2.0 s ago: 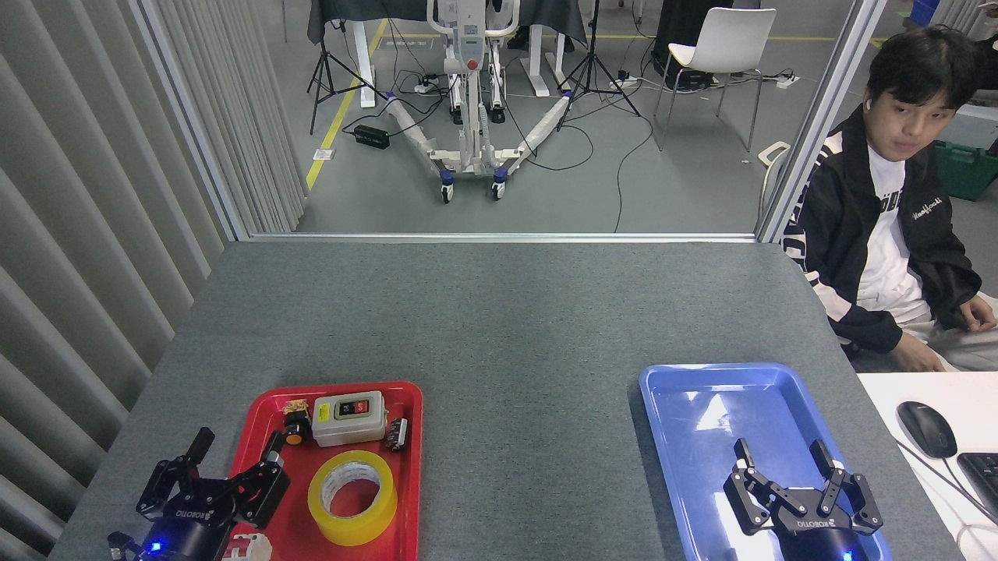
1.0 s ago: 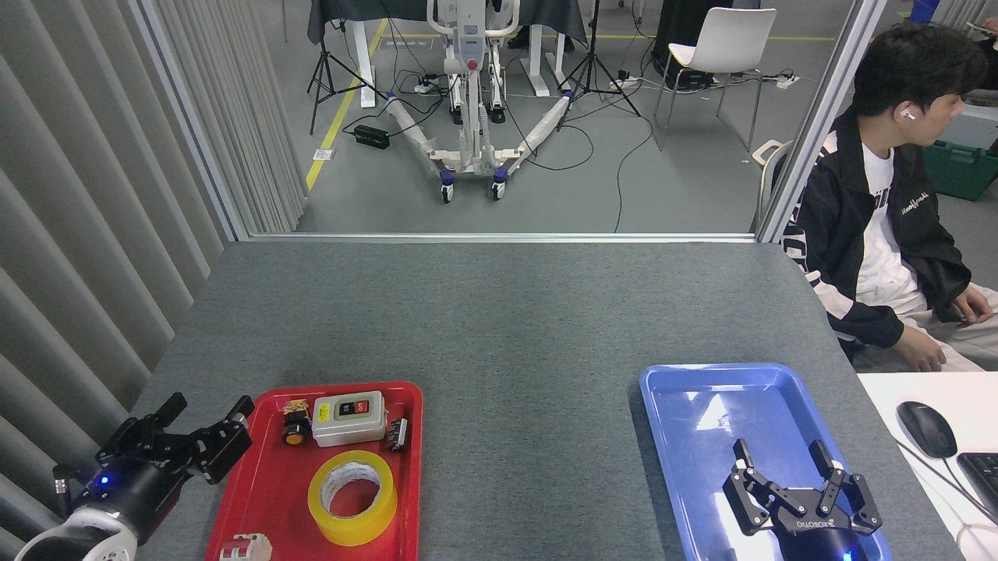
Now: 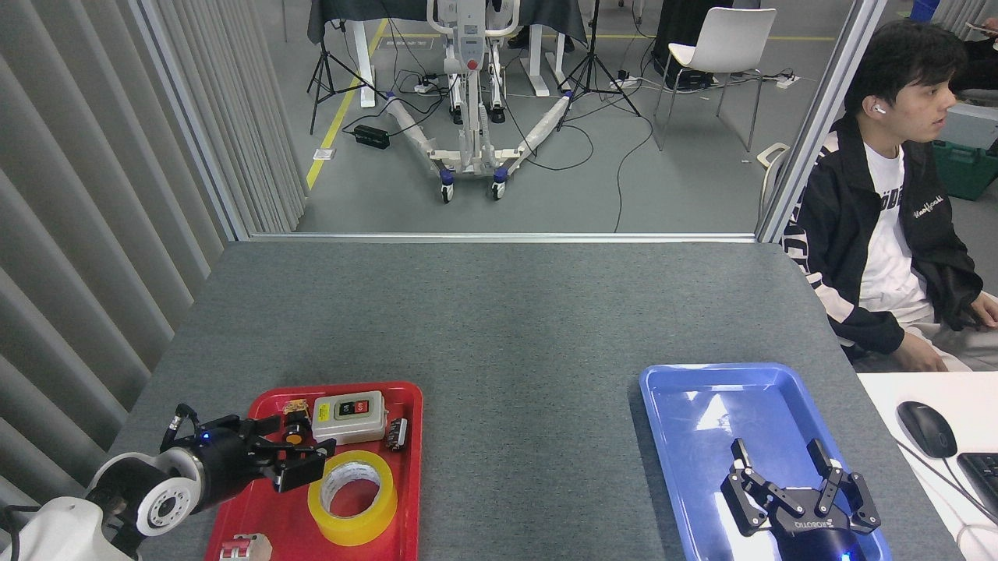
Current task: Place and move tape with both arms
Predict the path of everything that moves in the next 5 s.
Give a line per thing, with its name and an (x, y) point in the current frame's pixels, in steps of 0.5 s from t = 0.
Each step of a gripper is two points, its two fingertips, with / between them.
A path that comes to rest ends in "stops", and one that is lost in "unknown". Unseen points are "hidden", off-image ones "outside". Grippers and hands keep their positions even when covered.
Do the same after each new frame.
yellow tape roll: (352, 497) (352, 497) (352, 497) (352, 497) (352, 497) (352, 497) (351, 499) (348, 506) (359, 494) (397, 446) (488, 444)
robot's left gripper: (282, 422)/(332, 443) (297, 428)/(342, 444) (312, 443)/(355, 456) (301, 455)/(344, 465) (298, 462)/(341, 476) (303, 471)/(341, 484) (307, 481)/(342, 493) (321, 491)/(337, 497) (339, 490)/(339, 490) (386, 417)/(386, 417) (487, 426)/(487, 426)
robot's right gripper: (808, 440)/(738, 441) (805, 447)/(735, 448) (807, 451)/(737, 452) (807, 451)/(736, 453) (804, 452)/(734, 454) (802, 452)/(732, 454) (798, 454)/(727, 455) (796, 454)/(726, 455) (795, 452)/(726, 454) (796, 453)/(726, 454) (778, 450)/(710, 459)

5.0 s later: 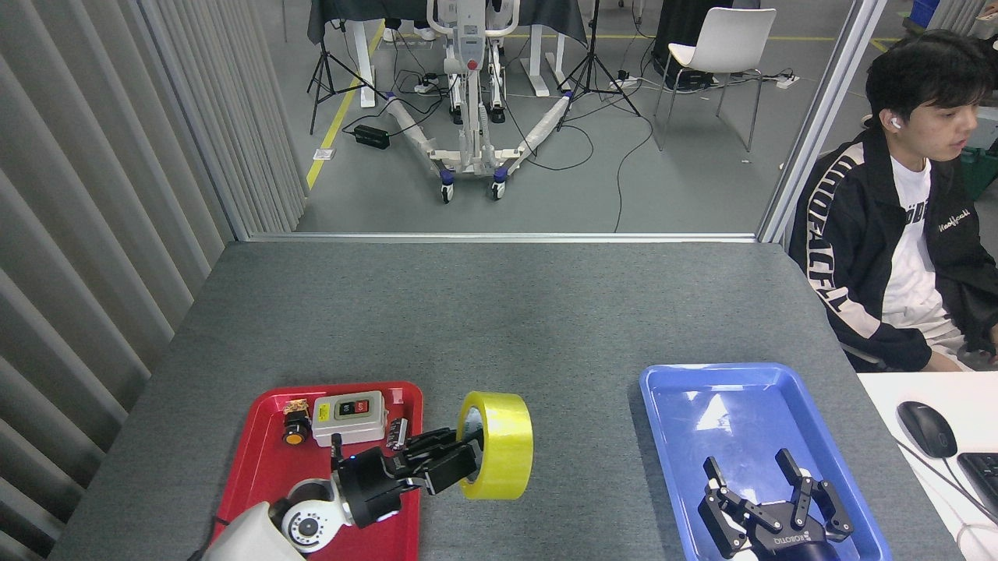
yellow tape roll: (494, 446) (570, 453) (571, 455) (571, 453) (571, 457) (571, 454) (571, 456) (576, 460) (595, 467) (648, 459) (721, 450)
robot's left gripper: (494, 429)/(494, 429) (571, 440)/(571, 440) (571, 443)/(571, 443) (570, 442)/(570, 442) (571, 445)/(571, 445) (571, 443)/(571, 443) (572, 443)/(572, 443) (573, 446)/(574, 446) (558, 447)/(577, 457) (504, 418)/(521, 429) (301, 408)/(356, 419)
robot's right gripper: (777, 450)/(710, 459) (775, 482)/(718, 513) (781, 468)/(724, 505) (721, 464)/(670, 511) (654, 469)/(608, 525) (613, 465)/(570, 523) (601, 468)/(563, 519) (572, 483)/(562, 498) (571, 493)/(571, 493) (615, 485)/(615, 485) (692, 464)/(692, 464)

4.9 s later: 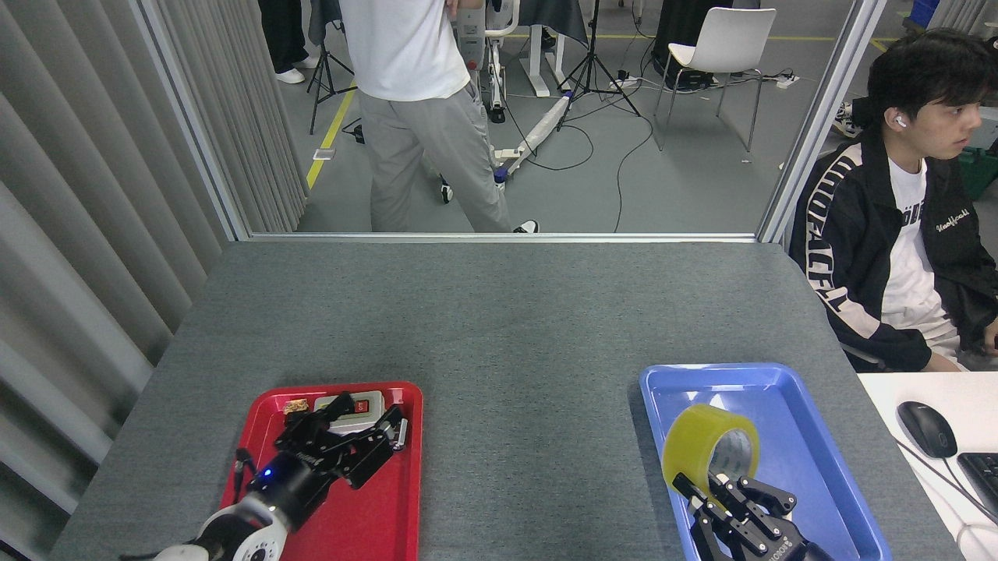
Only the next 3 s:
yellow tape roll: (711, 453) (765, 435) (776, 453) (755, 473) stops
robot's left gripper: (349, 394)/(394, 406) (215, 445)/(284, 454) (142, 456)/(218, 459) (135, 446)/(213, 447) (184, 442)/(254, 443) (202, 435)/(265, 435) (208, 433)/(271, 436)
robot's right gripper: (684, 469)/(684, 469) (732, 436)/(732, 436) (744, 452)/(740, 452) (774, 440)/(716, 448) (810, 398)/(747, 405) (819, 429)/(749, 431) (814, 448)/(741, 447)

